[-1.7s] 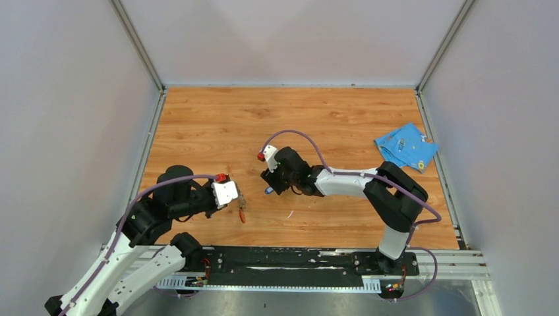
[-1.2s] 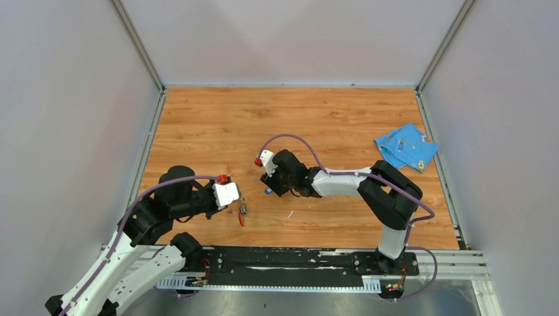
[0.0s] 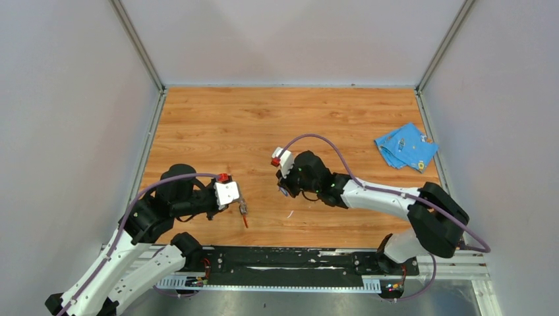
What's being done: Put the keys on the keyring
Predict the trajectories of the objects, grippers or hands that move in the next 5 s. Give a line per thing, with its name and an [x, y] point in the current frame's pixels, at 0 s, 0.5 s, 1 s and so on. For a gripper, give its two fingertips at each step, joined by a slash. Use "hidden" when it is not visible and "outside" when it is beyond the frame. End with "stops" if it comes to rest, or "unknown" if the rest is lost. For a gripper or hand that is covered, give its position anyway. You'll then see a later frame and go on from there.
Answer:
keyring with orange and black tags: [244, 211] [247, 207] [249, 205] [251, 206] [250, 206] [251, 208] stops
key with blue tag: [283, 190] [266, 198] [253, 203] [252, 200] [252, 199] [260, 198] [270, 198] [262, 198] [258, 198] stops
robot's left gripper: [239, 199]/[239, 199] [242, 194]/[242, 194] [245, 190]/[245, 190] [247, 189]/[247, 189] [247, 189]/[247, 189] [246, 194]/[246, 194] [250, 195]/[250, 195] stops
robot's right gripper: [278, 184]/[278, 184] [263, 195]/[263, 195] [252, 199]/[252, 199] [250, 190]/[250, 190] [250, 188]/[250, 188] [271, 186]/[271, 186] [267, 192]/[267, 192] [256, 190]/[256, 190] stops

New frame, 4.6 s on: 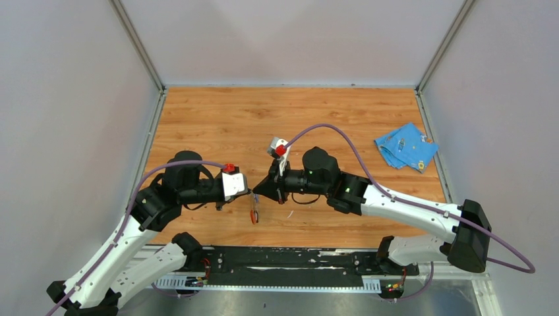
key with blue tag: [256, 199] [256, 198] [257, 197] [258, 197] [260, 197] [259, 197] [258, 196] [273, 205] hidden hidden hidden
robot's right gripper: [253, 190]/[253, 190] [253, 188]/[253, 188] [254, 187]/[254, 187] [256, 188]/[256, 188] [258, 189]/[258, 189] [260, 188]/[260, 188] [255, 187]/[255, 187] [256, 185]/[256, 185] [257, 197]/[262, 182] [256, 198]/[257, 188] [252, 197]/[252, 197]

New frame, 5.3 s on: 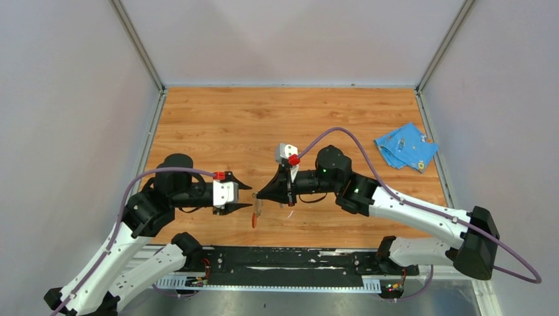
robot's left gripper: [252, 189]/[253, 203] [255, 194]/[255, 204] [257, 200]/[256, 201] [257, 201]/[257, 202] [255, 200]/[255, 200] [249, 199]/[249, 199] [246, 200]/[246, 200] [249, 200]/[249, 200] [254, 193]/[254, 193] [258, 192]/[258, 192] [260, 190]/[260, 190]
robot's right gripper: [256, 195]/[256, 195] [259, 198]/[259, 198] [258, 199]/[258, 199] [257, 201]/[257, 201] [258, 206]/[258, 197] [271, 193]/[274, 174] [270, 192]/[274, 175] [269, 193]/[272, 177] [271, 197]/[272, 178] [264, 198]/[263, 180] [260, 196]/[259, 186]

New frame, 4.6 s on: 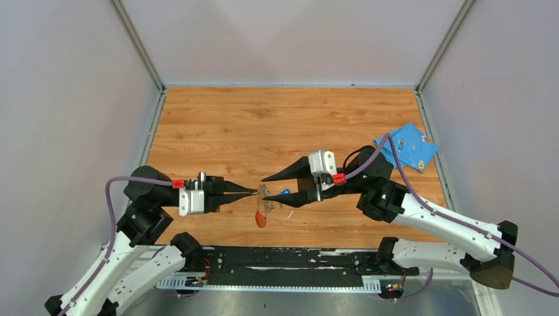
keyring with orange and black tags: [263, 205] [265, 206] [266, 209] [263, 203] [263, 205] [269, 212] [266, 210] [264, 210] [260, 206] [253, 201] [248, 203]
robot's left gripper: [258, 192]/[258, 192] [259, 190]/[259, 190] [259, 190]/[259, 190] [259, 188]/[259, 195] [261, 190]/[261, 197] [262, 192]/[262, 192] [263, 195]/[263, 195] [257, 200]/[257, 200] [256, 189]/[256, 189] [249, 187]/[249, 187] [245, 194]/[245, 194]
robot's right gripper: [262, 197]/[261, 181] [259, 193]/[259, 188] [257, 188]/[257, 188] [263, 187]/[263, 187] [262, 189]/[262, 189] [260, 191]/[260, 191] [258, 195]/[258, 189] [276, 197]/[276, 174] [273, 187]/[276, 168] [287, 197]/[304, 180] [283, 201]/[293, 193]

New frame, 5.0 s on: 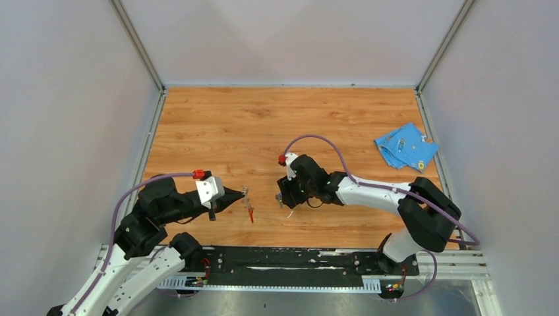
key with blue tag: [282, 197] [282, 197] [282, 197] [282, 197] [282, 197] [282, 197] [281, 198] [280, 199] [278, 197] [273, 200] [263, 202]
robot's right gripper: [283, 201]/[293, 193] [274, 201]/[283, 194] [275, 201]/[283, 195] [278, 200]/[285, 195] [277, 197]/[284, 193] [278, 198]/[284, 195] [279, 195]/[282, 194] [280, 195]/[281, 194] [281, 195]/[281, 195] [273, 202]/[273, 202] [257, 191]/[257, 191]

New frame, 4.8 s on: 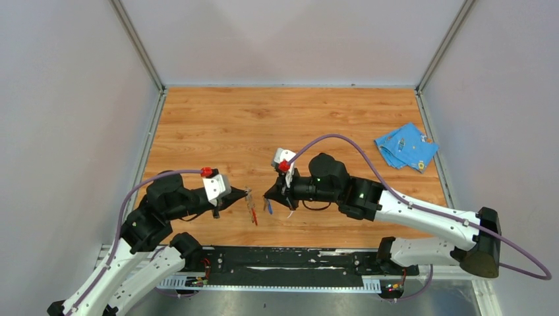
keyring with orange and black tags: [251, 205] [250, 201] [249, 198] [249, 202] [249, 202] [249, 200] [249, 198] [248, 199] [249, 199] [251, 203] [259, 216]
key with blue tag: [268, 205] [258, 198] [250, 193] [250, 194] [248, 194] [248, 192] [249, 191] [249, 188] [247, 190] [250, 195] [258, 204]
robot's right gripper: [264, 195]/[264, 195] [254, 193]/[254, 193] [248, 186]/[248, 186] [247, 184]/[247, 184] [246, 184]/[246, 184] [245, 181]/[245, 181] [246, 181]/[246, 181] [248, 180]/[248, 180] [249, 183]/[250, 181] [258, 183]/[265, 168] [261, 197]/[260, 176]

